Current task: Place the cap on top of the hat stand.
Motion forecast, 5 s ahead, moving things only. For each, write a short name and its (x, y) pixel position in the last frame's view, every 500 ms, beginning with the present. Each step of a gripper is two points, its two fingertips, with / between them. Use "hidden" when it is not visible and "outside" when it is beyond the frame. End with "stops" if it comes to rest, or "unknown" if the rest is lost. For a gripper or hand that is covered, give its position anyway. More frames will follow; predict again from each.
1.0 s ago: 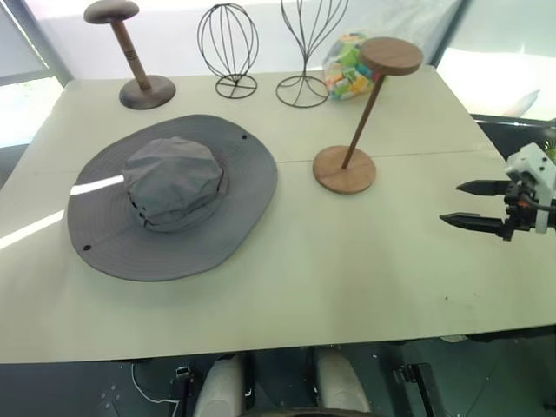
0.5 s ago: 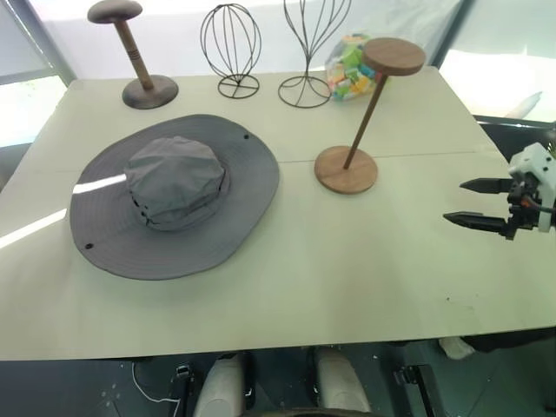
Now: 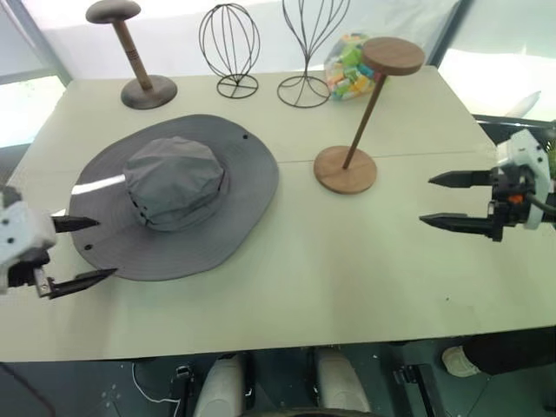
grey wide-brimmed hat: (175, 195) (175, 195) (182, 190) (187, 178) (199, 105) (238, 37) (340, 21) (430, 68) (410, 124) (399, 133) (398, 132)
left gripper: (100, 223)/(118, 269) (149, 249)/(142, 300) (179, 222)/(171, 266) (185, 214)/(183, 228) (189, 131)/(192, 136) (195, 60)/(199, 64) outside (361, 89)/(359, 94) (342, 146)/(340, 150) (344, 148)/(336, 175) (298, 124)/(289, 161)
right gripper: (427, 181)/(419, 218) (409, 215)/(409, 265) (411, 209)/(408, 258) (416, 187)/(410, 234) (429, 170)/(420, 217) (476, 148)/(461, 198) (532, 143)/(510, 196) (554, 149)/(530, 202) outside outside outside

